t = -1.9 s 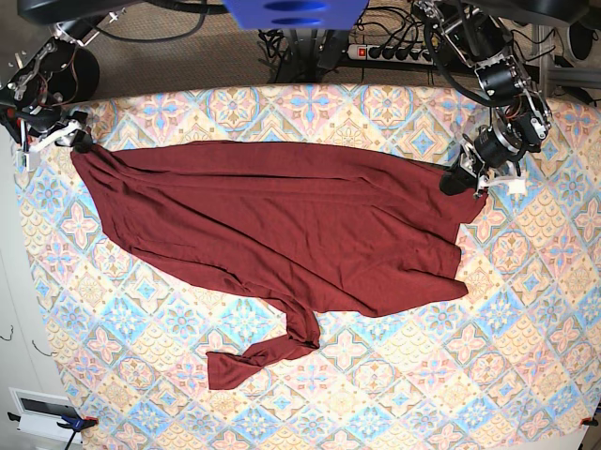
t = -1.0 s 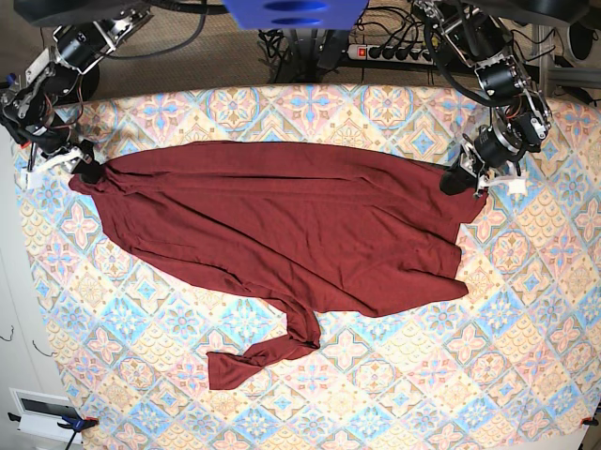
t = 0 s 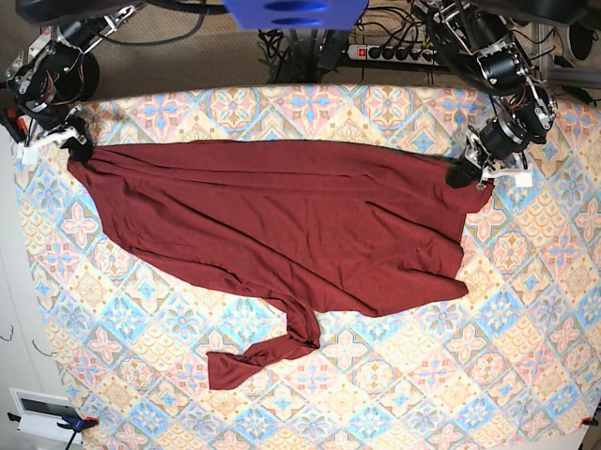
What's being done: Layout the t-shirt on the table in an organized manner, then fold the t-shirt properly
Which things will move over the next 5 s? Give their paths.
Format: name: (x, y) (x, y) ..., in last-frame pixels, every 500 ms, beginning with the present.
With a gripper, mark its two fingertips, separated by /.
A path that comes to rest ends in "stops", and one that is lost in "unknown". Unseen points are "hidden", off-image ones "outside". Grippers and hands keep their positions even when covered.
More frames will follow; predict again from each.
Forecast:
dark red long-sleeved t-shirt: (291, 224) (292, 212) (293, 202) (293, 197) stops
robot's left gripper: (447, 180)/(447, 181) (457, 168)/(457, 169) (484, 145)/(484, 146) (477, 145)/(477, 146) (472, 131)/(467, 149) (507, 128)/(501, 153) (536, 201)/(524, 226) (505, 250)/(485, 273) (487, 258)/(463, 278) (469, 271)/(448, 287) (450, 268)/(449, 269)
robot's right gripper: (93, 148)/(92, 147) (83, 125)/(81, 125) (89, 112)/(87, 112) (89, 114)/(86, 113) (88, 109)/(83, 106) (88, 110)/(82, 107) (78, 124)/(72, 121) (84, 171)/(76, 170) (95, 206)/(86, 206) (95, 201)/(86, 201) (84, 207)/(74, 208)

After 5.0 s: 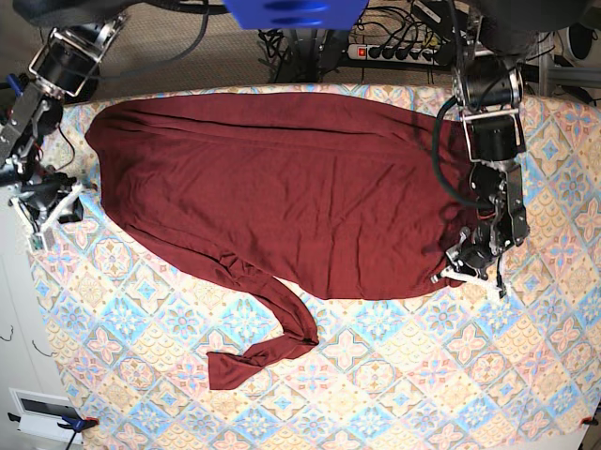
dark red long-sleeved t-shirt: (293, 195) (293, 194) (293, 192) (293, 191) (293, 191) (293, 189) (292, 179) (288, 168) (285, 163) (284, 159) (284, 158)
robot's left gripper: (450, 268)/(449, 269) (470, 265)/(469, 266) (471, 263)/(470, 263) (471, 263)/(470, 263) (470, 270)/(469, 271) (468, 259)/(468, 260) (499, 229)/(498, 230) (502, 202)/(501, 203) (500, 190)/(500, 191) (506, 172)/(505, 172) (485, 167)/(483, 168)
robot's right gripper: (84, 207)/(74, 208) (140, 251)/(122, 261) (150, 230)/(134, 239) (152, 229)/(137, 239) (147, 232)/(145, 233) (143, 235)/(142, 236) (108, 225)/(106, 225) (105, 189)/(103, 189) (108, 156)/(107, 157) (111, 152)/(110, 152) (110, 143)/(102, 149)

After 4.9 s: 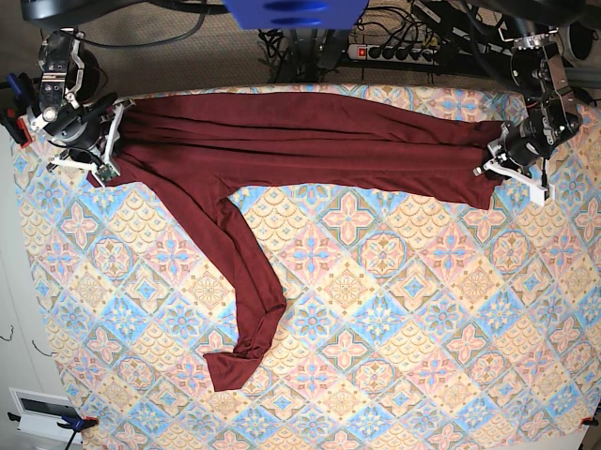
robot's left gripper: (485, 167)/(484, 167) (498, 191)/(492, 194) (507, 174)/(479, 191) (537, 183)/(520, 208) (533, 198)/(523, 223) (520, 197)/(510, 221) (510, 198)/(498, 220) (502, 199)/(489, 220) (503, 198)/(490, 220) (503, 198)/(490, 220) (495, 198)/(482, 220)
robot's right gripper: (110, 144)/(103, 149) (110, 146)/(102, 152) (109, 151)/(101, 157) (111, 206)/(95, 216) (179, 260)/(157, 276) (207, 250)/(183, 266) (249, 238)/(228, 252) (231, 248)/(231, 249) (237, 236)/(236, 237) (253, 164)/(252, 165) (292, 130)/(292, 131)

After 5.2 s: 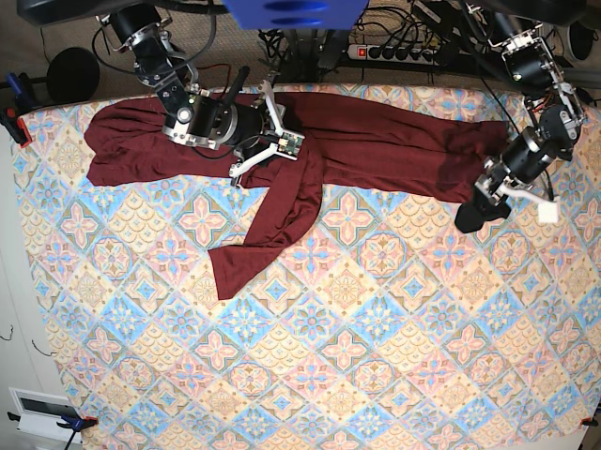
dark red long-sleeved t-shirt: (295, 154) (295, 154) (296, 154) (297, 153) (300, 152) (307, 151) (308, 149) (306, 147) stops
robot's left gripper: (470, 201)/(454, 220) (394, 250)/(363, 259) (318, 263)/(277, 252) (304, 249)/(267, 229) (276, 253)/(274, 252) (330, 274)/(328, 274) (432, 217)/(430, 218) (453, 178)/(451, 179) (444, 152)/(442, 153) (447, 142)/(439, 144) (447, 142)/(438, 144)
robot's right gripper: (287, 131)/(283, 144) (255, 150)/(246, 168) (222, 180)/(209, 196) (220, 178)/(207, 193) (220, 178)/(207, 194) (220, 182)/(206, 197) (214, 183)/(200, 198) (215, 182)/(201, 197) (202, 189)/(187, 203) (123, 194)/(106, 203) (123, 228)/(108, 237)

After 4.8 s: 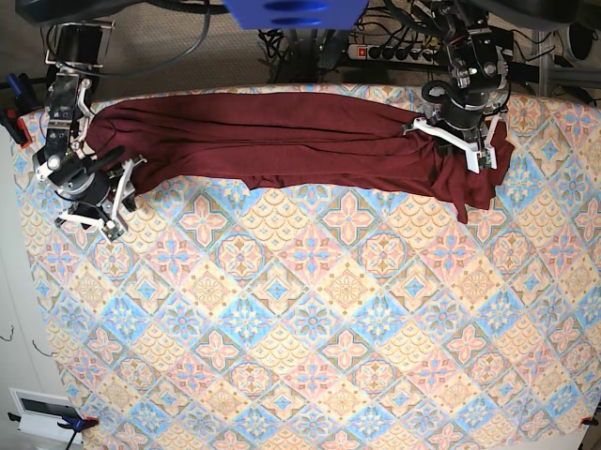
robot's left gripper: (446, 142)/(438, 144) (446, 142)/(438, 144) (447, 153)/(439, 155) (447, 154)/(439, 156) (454, 133)/(420, 140) (464, 171)/(420, 187) (466, 204)/(425, 223) (444, 198)/(435, 203) (460, 197)/(459, 197) (486, 175)/(485, 175) (520, 169)/(490, 179)
robot's right gripper: (127, 202)/(111, 212) (131, 229)/(116, 237) (117, 171)/(103, 182) (92, 166)/(77, 177) (101, 162)/(86, 173) (101, 162)/(87, 173) stops

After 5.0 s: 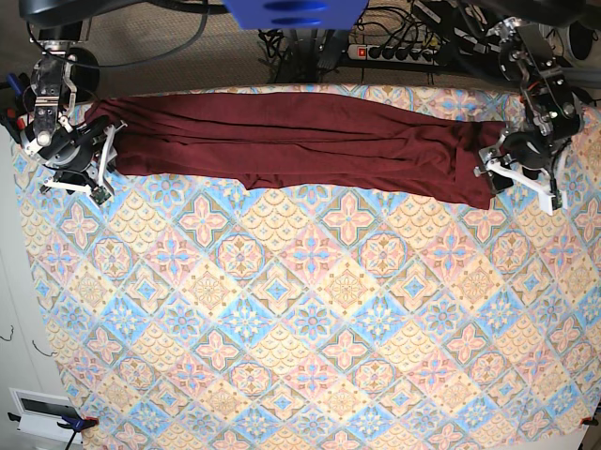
dark red long-sleeved t-shirt: (303, 143) (303, 143) (303, 143) (302, 143) (322, 146) (334, 149) (343, 151) (336, 150) stops
robot's left gripper: (520, 169)/(490, 179) (532, 171)/(499, 175) (502, 168)/(469, 170) (467, 156)/(443, 160) (494, 170)/(491, 172) (554, 193)/(551, 195) (483, 171)/(479, 172) (440, 167)/(436, 167) (452, 169)/(426, 173) (471, 177)/(438, 180) (418, 160)/(391, 161)

